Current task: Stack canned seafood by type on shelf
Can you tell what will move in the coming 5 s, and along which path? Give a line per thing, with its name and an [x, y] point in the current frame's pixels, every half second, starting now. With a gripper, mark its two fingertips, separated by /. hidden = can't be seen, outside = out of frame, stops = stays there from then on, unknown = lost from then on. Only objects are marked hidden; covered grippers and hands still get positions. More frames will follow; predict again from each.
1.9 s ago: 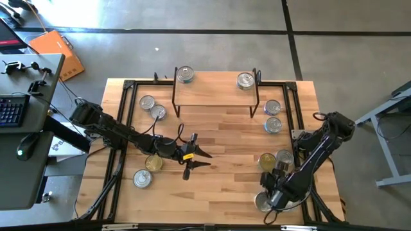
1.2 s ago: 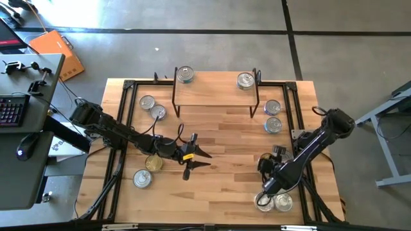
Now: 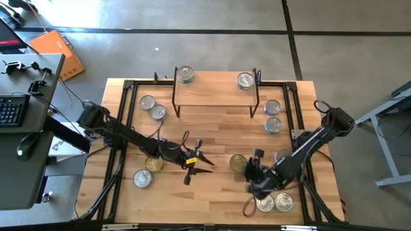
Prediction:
gold-lidded can: [238, 163] [238, 162] [232, 164] [231, 165] [230, 166] [229, 168] [230, 171] [231, 173] [231, 174] [230, 175] [238, 120]
robot's left gripper: [215, 166]/[213, 172] [231, 170]/[229, 175] [230, 177]/[226, 184] [227, 168]/[222, 174] [226, 166]/[223, 172] [226, 164]/[224, 170] [225, 170]/[223, 175] [224, 171]/[223, 176] [225, 171]/[223, 176] [214, 160]/[213, 167] [206, 156]/[206, 163]
robot's right gripper: [240, 171]/[242, 164] [238, 173]/[238, 167] [231, 173]/[231, 173] [229, 173]/[229, 173] [228, 173]/[228, 173] [226, 171]/[226, 171] [225, 174]/[225, 173] [232, 184]/[231, 173] [232, 181]/[231, 171] [231, 178]/[231, 172] [239, 123]/[240, 118]

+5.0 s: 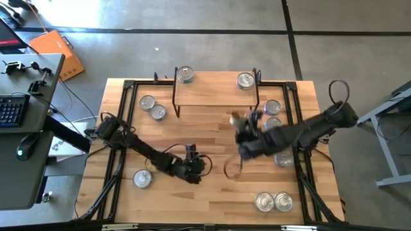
gold-lidded can: [238, 120] [244, 99] [245, 98] stops
silver can with dark blue label: [284, 158] [284, 158] [284, 158] [284, 158] hidden [284, 158] hidden hidden hidden [259, 163] [258, 165]
robot's left gripper: [206, 156]/[206, 163] [207, 158]/[208, 164] [208, 159]/[209, 165] [210, 162]/[211, 168] [214, 166]/[214, 172] [216, 170]/[216, 176] [216, 169]/[216, 175] [217, 170]/[216, 177] [214, 171]/[213, 177] [219, 169]/[217, 175] [221, 175]/[219, 181]
robot's right gripper: [239, 123]/[240, 118] [244, 105]/[245, 100] [245, 105]/[247, 95] [240, 129]/[243, 118] [262, 178]/[264, 166] [284, 169]/[288, 163] [284, 160]/[285, 159] [257, 168]/[257, 168] [229, 167]/[229, 167] [239, 173]/[239, 172] [237, 184]/[238, 174]

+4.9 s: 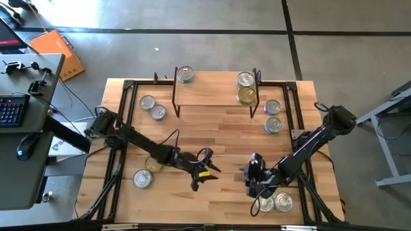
silver can with dark blue label: [258, 165] [258, 166] [257, 166] [251, 164] [240, 168] [236, 171] [235, 173] [234, 175] [234, 175] [232, 173] [232, 172]
robot's left gripper: [221, 173]/[219, 178] [224, 178]/[219, 185] [231, 175]/[227, 183] [232, 174]/[228, 180] [230, 176]/[225, 181] [229, 176]/[224, 181] [229, 177]/[226, 182] [228, 179]/[223, 184] [230, 183]/[227, 185] [229, 180]/[229, 180] [231, 178]/[231, 178]
robot's right gripper: [238, 179]/[239, 171] [236, 188]/[235, 178] [252, 177]/[253, 171] [247, 170]/[247, 168] [236, 177]/[236, 177] [234, 178]/[234, 178] [235, 178]/[235, 178] [236, 180]/[236, 180] [240, 184]/[240, 184] [243, 189]/[243, 187] [236, 191]/[236, 178]

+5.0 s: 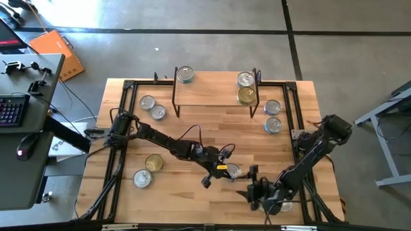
silver can with dark blue label: [232, 172] [224, 176] [225, 165] [228, 160] [229, 160] [228, 159] [229, 160] [228, 162] [227, 164] [225, 165] [224, 166]
robot's left gripper: [231, 178]/[231, 178] [232, 177]/[232, 177] [228, 175]/[228, 175] [207, 173]/[207, 173] [209, 176]/[206, 181] [219, 168]/[215, 175] [230, 161]/[227, 169] [227, 163]/[225, 168] [223, 171]/[223, 171] stops
robot's right gripper: [236, 191]/[236, 178] [228, 182]/[230, 171] [227, 177]/[227, 177] [227, 176]/[227, 176] [227, 177]/[227, 177] [230, 174]/[230, 174] [242, 154]/[246, 148] [234, 160]/[237, 153] [237, 169]/[238, 163] [235, 179]/[234, 170] [225, 176]/[225, 166]

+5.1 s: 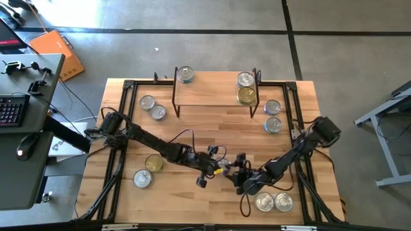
silver can with dark blue label: [223, 166] [222, 165] [218, 147] [212, 105] [213, 84] [215, 80] stops
robot's left gripper: [222, 170]/[222, 170] [220, 171]/[219, 172] [195, 157]/[195, 160] [178, 159]/[179, 161] [175, 164]/[176, 167] [175, 165]/[176, 168] [176, 166]/[176, 169] [169, 152]/[170, 154] [174, 142]/[176, 145] [182, 153]/[183, 156] [184, 155]/[185, 158]
robot's right gripper: [225, 175]/[225, 166] [224, 173]/[225, 168] [225, 164]/[226, 159] [214, 103]/[215, 98] [217, 88]/[217, 83] [215, 90]/[216, 81] [225, 135]/[226, 127] [233, 192]/[233, 184] [259, 171]/[263, 164] [268, 135]/[269, 133] [272, 126]/[272, 126]

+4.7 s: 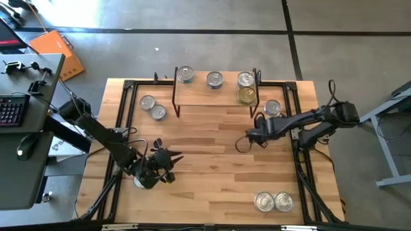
silver can with light blue label: hidden hidden hidden [225, 171] [225, 171] [225, 170] [219, 174] [211, 173] [202, 143] [190, 94] [188, 94]
robot's left gripper: [182, 153]/[183, 156] [184, 158]/[185, 161] [184, 168]/[184, 171] [201, 172]/[202, 176] [221, 177]/[218, 184] [223, 174]/[221, 178] [217, 183]/[217, 183] [211, 182]/[211, 182] [206, 150]/[206, 150] [195, 99]/[195, 99] [191, 93]/[192, 95]
robot's right gripper: [270, 128]/[271, 128] [268, 132]/[268, 132] [222, 166]/[222, 166] [235, 174]/[235, 174] [240, 178]/[240, 178] [235, 182]/[235, 182] [235, 181]/[235, 181] [235, 177]/[235, 177] [233, 174]/[233, 174] stops

